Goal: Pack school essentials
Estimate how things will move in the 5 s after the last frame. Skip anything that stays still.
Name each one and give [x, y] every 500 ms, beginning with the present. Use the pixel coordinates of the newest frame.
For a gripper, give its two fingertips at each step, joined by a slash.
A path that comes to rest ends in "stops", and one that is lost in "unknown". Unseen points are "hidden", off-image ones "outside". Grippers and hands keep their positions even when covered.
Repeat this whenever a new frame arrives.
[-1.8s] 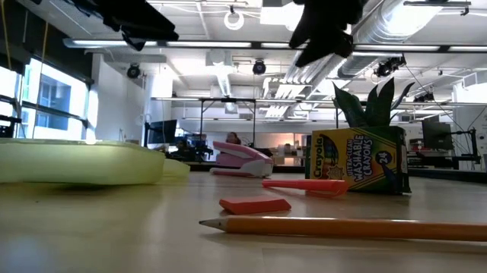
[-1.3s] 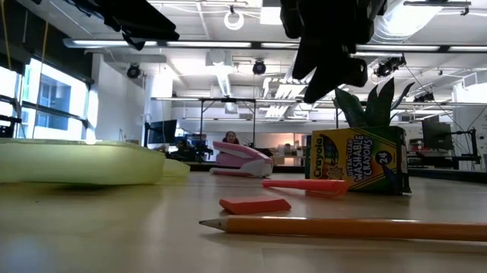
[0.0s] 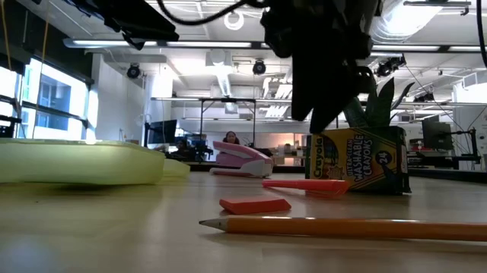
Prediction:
red pen: [306, 186] [306, 186] [306, 186] [306, 186] [292, 178] [279, 163] [248, 126] [180, 86] [115, 96] [91, 122] hidden
robot's left gripper: [178, 38]/[176, 33] [178, 39]/[176, 33] [177, 41]/[174, 36] [176, 42]/[174, 37] [170, 54]/[167, 49] [163, 64]/[160, 60] [150, 58]/[147, 53] [140, 49]/[140, 46] [133, 44]/[136, 42] stops
robot's right gripper: [296, 124]/[312, 136] [303, 159]/[323, 163] [314, 192]/[334, 190] [323, 194]/[330, 193] [320, 194]/[324, 194] [307, 169]/[310, 169] [286, 132]/[289, 132] [190, 86]/[193, 88] [124, 105]/[127, 107] [113, 146]/[117, 148] [130, 127]/[141, 133]

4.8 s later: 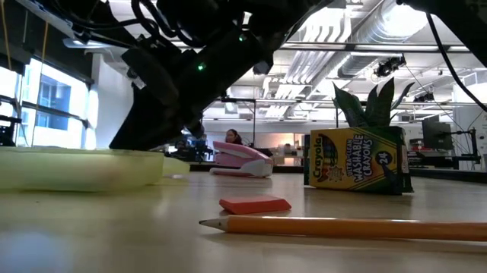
robot's left gripper: [133, 44]/[135, 42] [132, 48]/[134, 45] [132, 48]/[139, 41] [162, 42]/[168, 31] [202, 53]/[209, 42] [228, 64]/[241, 46] [236, 103]/[253, 91] [243, 150]/[264, 145] [255, 183]/[280, 186] [251, 206]/[272, 222] [250, 213]/[258, 225]
robot's right gripper: [114, 147]/[125, 151] [160, 104]/[169, 106] [211, 85]/[217, 86] [264, 84]/[270, 83] [302, 86]/[309, 86] [305, 80]/[313, 81] [311, 83]/[318, 85] stops

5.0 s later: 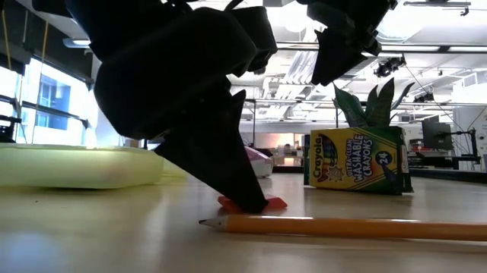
pink eraser: [253, 203] [253, 203] [237, 202] [212, 193] [177, 140] [142, 87] [106, 113] [82, 138] hidden hidden hidden
robot's left gripper: [250, 213]/[258, 225] [253, 218]/[257, 224] [247, 197]/[249, 202] [224, 188]/[225, 193] [208, 147]/[208, 150] [158, 76]/[158, 77] [110, 120]/[110, 122] [97, 140]/[94, 142] [97, 146]/[90, 148] [104, 141]/[95, 143] [120, 127]/[114, 126]
robot's right gripper: [313, 83]/[321, 85] [313, 83]/[321, 85] [313, 83]/[321, 85] [313, 83]/[321, 85] [312, 83]/[321, 85] [311, 83]/[320, 84] [311, 83]/[320, 87] [331, 66]/[337, 76] [368, 59]/[368, 72] [402, 50]/[394, 68] [469, 44]/[440, 71]

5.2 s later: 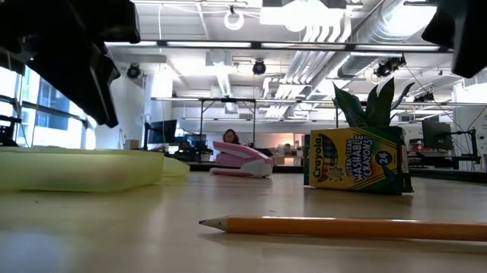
orange wooden pencil: [361, 229] [361, 229] [361, 229] [363, 227] [365, 222] [328, 159] [237, 67] [154, 72] [128, 92] [104, 110] [81, 128]
robot's left gripper: [122, 126]/[116, 126] [129, 123]/[124, 121] [131, 122]/[127, 119] [130, 121]/[127, 119] [109, 100]/[104, 92] [101, 79]/[98, 73] [99, 71]/[96, 64] [113, 65]/[111, 62] [119, 57]/[120, 58] [118, 58]/[118, 60] [117, 60]/[116, 61]
robot's right gripper: outside/[479, 71] outside outside outside outside outside [300, 75]/[300, 76] [209, 84]/[210, 85] [169, 107]/[170, 108] [109, 119]/[111, 120] [113, 146]/[115, 146]

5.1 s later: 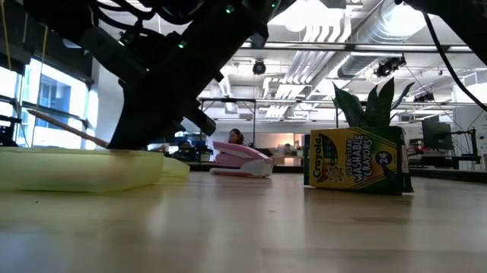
robot's right gripper: [115, 150]/[116, 150] [106, 148]/[126, 155] [95, 129]/[114, 136] [186, 122]/[193, 122] [252, 120]/[253, 114] [337, 90]/[334, 89] [460, 116]/[442, 114] outside outside outside outside

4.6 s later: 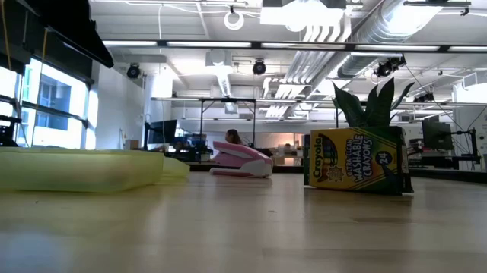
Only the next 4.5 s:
green-handled scissors: hidden hidden hidden hidden hidden hidden hidden [453, 72] [348, 50] [243, 27]
robot's left gripper: [112, 65]/[112, 62] [112, 65]/[112, 62] [112, 65]/[112, 62] [112, 65]/[112, 62] [112, 65]/[112, 62] [112, 65]/[112, 62] [111, 65]/[111, 62] [107, 68]/[104, 64] [100, 71]/[93, 67] [46, 94]/[39, 91]
robot's right gripper: outside outside outside outside outside outside outside [458, 68]/[436, 73] outside outside

